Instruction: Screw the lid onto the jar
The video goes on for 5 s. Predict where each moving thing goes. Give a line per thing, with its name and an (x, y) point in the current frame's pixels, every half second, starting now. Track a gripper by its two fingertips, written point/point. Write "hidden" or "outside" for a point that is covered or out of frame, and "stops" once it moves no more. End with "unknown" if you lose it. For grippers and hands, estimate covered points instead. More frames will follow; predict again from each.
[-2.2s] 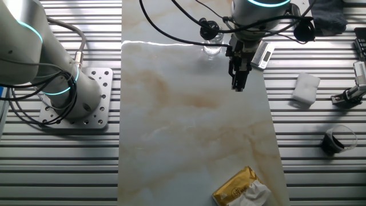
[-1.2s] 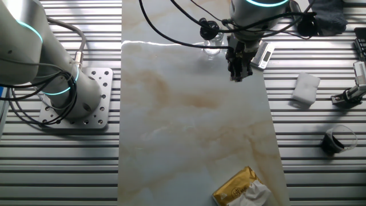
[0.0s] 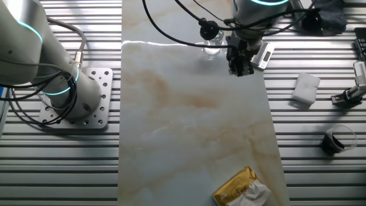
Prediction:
gripper: (232, 72)/(232, 72) (232, 67)/(232, 67) (232, 64)/(232, 64) (231, 57)/(231, 57) (229, 51)/(229, 51) (229, 50)/(229, 50) (229, 50)/(229, 50) (229, 50)/(229, 50) (229, 50)/(229, 50) (225, 39)/(225, 39) (213, 20)/(213, 20)

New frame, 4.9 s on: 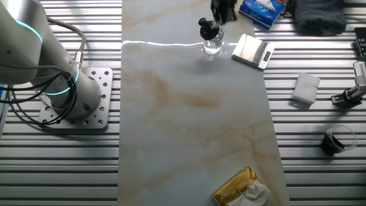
gripper: (215, 24)/(215, 24) (207, 15)/(207, 15) stops

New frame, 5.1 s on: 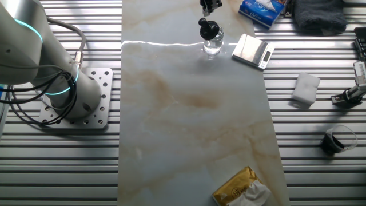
gripper: (206, 15)/(206, 15) (206, 15)/(206, 15) (203, 14)/(203, 14) (194, 14)/(194, 14) (195, 15)/(195, 15) (194, 12)/(198, 19) (195, 14)/(200, 23) (198, 16)/(202, 25) (199, 18)/(203, 26) stops

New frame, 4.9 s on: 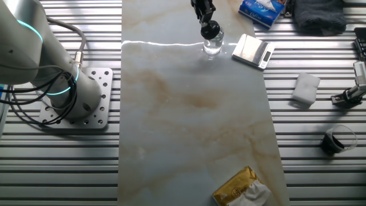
gripper: (201, 19)/(203, 24) (203, 18)/(205, 24) (204, 18)/(206, 23) (205, 18)/(208, 23) (207, 18)/(210, 24) (208, 19)/(211, 24) (208, 19)/(211, 25) (209, 19)/(212, 24) (211, 18)/(214, 24) stops

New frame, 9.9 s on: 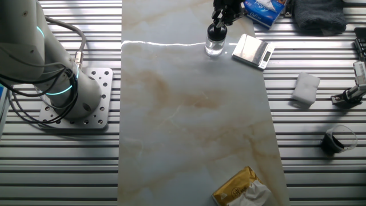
gripper: (215, 20)/(218, 26) (215, 20)/(218, 26) (214, 19)/(219, 28) (213, 16)/(221, 30) (213, 16)/(221, 30) (215, 21)/(218, 27) (215, 20)/(219, 28) (212, 14)/(223, 31) (209, 15)/(220, 33) (209, 16)/(220, 34) (208, 18)/(220, 36)

